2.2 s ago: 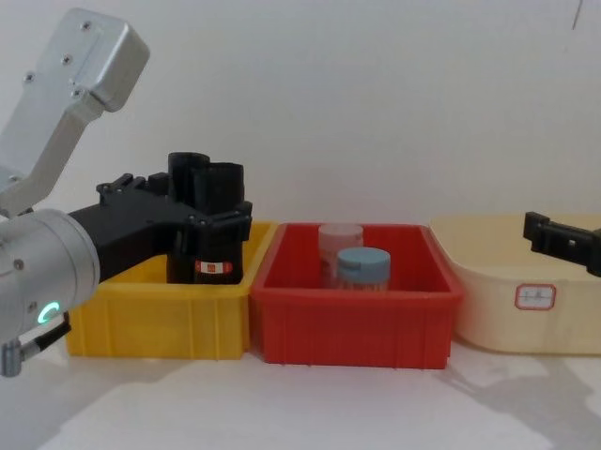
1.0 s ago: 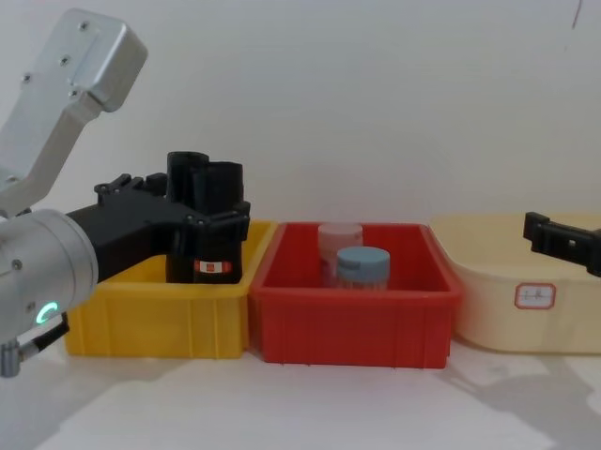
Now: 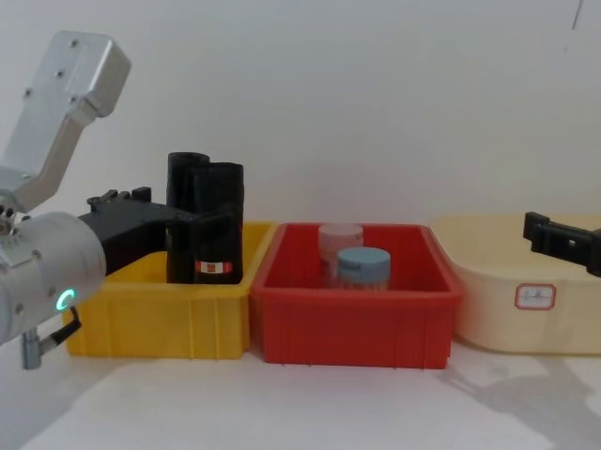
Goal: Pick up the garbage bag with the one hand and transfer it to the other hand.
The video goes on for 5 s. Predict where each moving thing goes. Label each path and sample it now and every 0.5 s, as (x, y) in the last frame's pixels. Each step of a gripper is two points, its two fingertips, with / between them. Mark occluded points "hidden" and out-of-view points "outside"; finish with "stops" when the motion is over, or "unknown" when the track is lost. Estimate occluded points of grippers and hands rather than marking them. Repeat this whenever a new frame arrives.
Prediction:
black garbage bag roll: (219, 250) (219, 250) (219, 250) (217, 230) (231, 162) (276, 90) (343, 75) (392, 100) (434, 126) (465, 141) (477, 146)
robot's left gripper: (154, 194)/(230, 212) (178, 190)/(251, 204) (199, 187)/(253, 196) (205, 182)/(241, 186) (218, 110)/(255, 115) outside/(301, 4) outside (404, 33)/(439, 36) (440, 63)/(475, 67) (475, 75)/(512, 78) (486, 78)/(523, 82)

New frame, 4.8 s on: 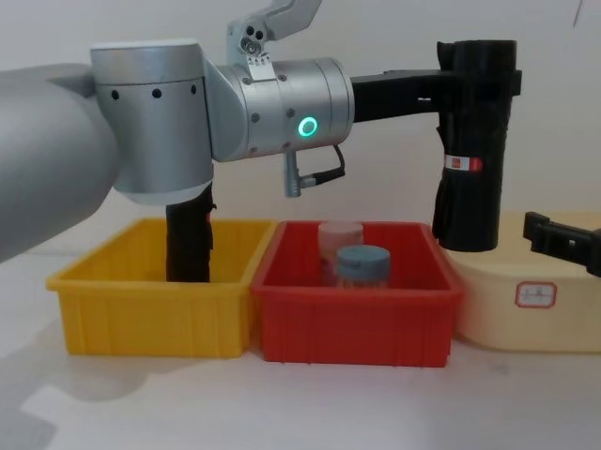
black garbage bag roll: (475, 145) (481, 147) (481, 148) (482, 148) (482, 147) (481, 146) (481, 144) (495, 143) (518, 142) (542, 141) hidden
robot's left gripper: (483, 77)/(520, 81) (488, 79)/(526, 82) (490, 79)/(528, 83) (490, 79)/(527, 83) (490, 79)/(527, 83) (490, 79)/(527, 83) (490, 79)/(528, 83) (490, 80)/(528, 83) (481, 79)/(538, 84) (473, 78)/(546, 85) (473, 78)/(546, 85)
robot's right gripper: (527, 219)/outside (501, 194)/(584, 179) (472, 192)/(553, 178) (452, 182)/(529, 170) (422, 176)/(493, 165) (409, 170)/(469, 162) (430, 155)/(466, 152) (431, 153)/(467, 152) (434, 156)/(470, 156) (490, 150)/(526, 151) (598, 141)/outside

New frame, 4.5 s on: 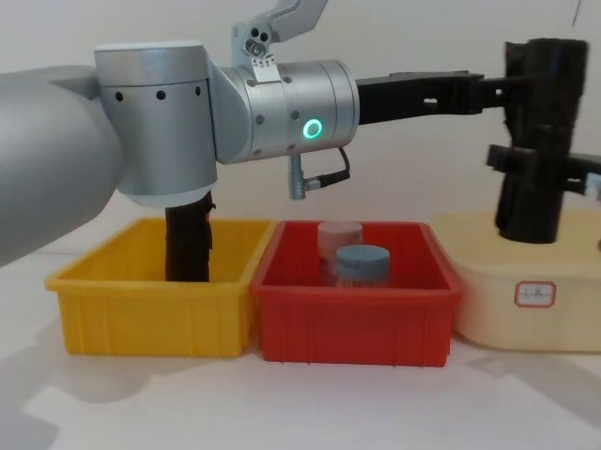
black garbage bag roll: (542, 141) hidden hidden hidden hidden (599, 276) stops
robot's left gripper: (473, 78)/(546, 85) (473, 78)/(546, 85) (473, 78)/(546, 85) (449, 76)/(522, 82) (373, 78)/(444, 83) (278, 79)/(349, 84) (165, 78)/(239, 84) (79, 76)/(156, 83) (51, 75)/(131, 82) (43, 74)/(123, 82) (40, 74)/(121, 82)
robot's right gripper: (490, 150)/(526, 151) (598, 141)/outside outside outside (567, 207)/outside (435, 197)/(506, 189) (368, 181)/(441, 175) (378, 206)/(447, 195) (376, 229)/(437, 213) (367, 231)/(422, 213) (358, 233)/(411, 216)

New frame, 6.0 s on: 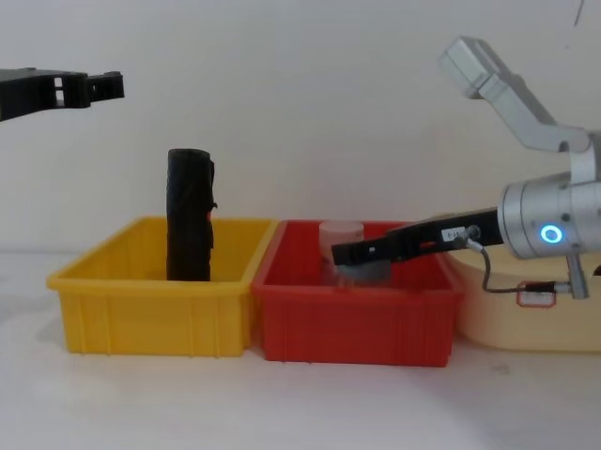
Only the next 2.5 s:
toothpick jar with blue lid: (363, 292) (363, 292) (365, 278) (400, 225) (487, 185) (496, 231)
robot's right gripper: (333, 250)/(383, 233) (330, 266)/(372, 250) (335, 257)/(368, 245) (369, 184)/(404, 177) (465, 124)/(503, 123) (518, 128)/(574, 127)

